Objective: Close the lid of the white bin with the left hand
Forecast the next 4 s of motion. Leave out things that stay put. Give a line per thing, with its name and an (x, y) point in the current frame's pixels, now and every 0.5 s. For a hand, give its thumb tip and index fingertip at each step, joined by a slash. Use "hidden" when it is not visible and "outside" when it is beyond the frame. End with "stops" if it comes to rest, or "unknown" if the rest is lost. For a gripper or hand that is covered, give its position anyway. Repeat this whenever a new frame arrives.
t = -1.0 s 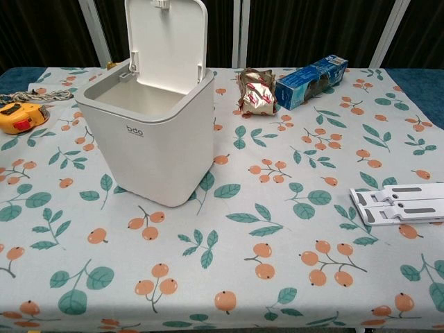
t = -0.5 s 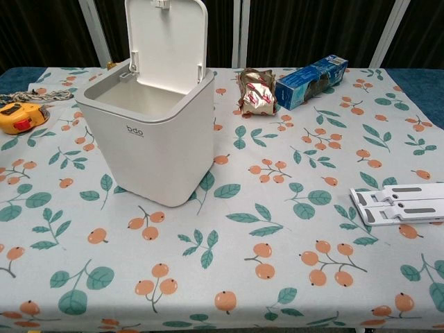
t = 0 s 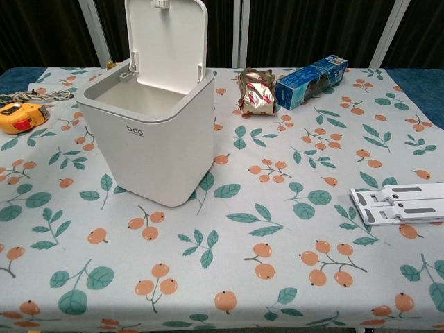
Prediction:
white bin lid: (167, 42) (167, 42) (167, 42) (153, 45) (142, 74) (144, 85) stops
black robot hand: outside (96, 25)/(128, 0) (137, 53)/(173, 0) (109, 66)/(152, 17) (71, 108)/(120, 67) (62, 136)/(112, 94) (72, 151)/(120, 104) (21, 76)/(52, 0) outside

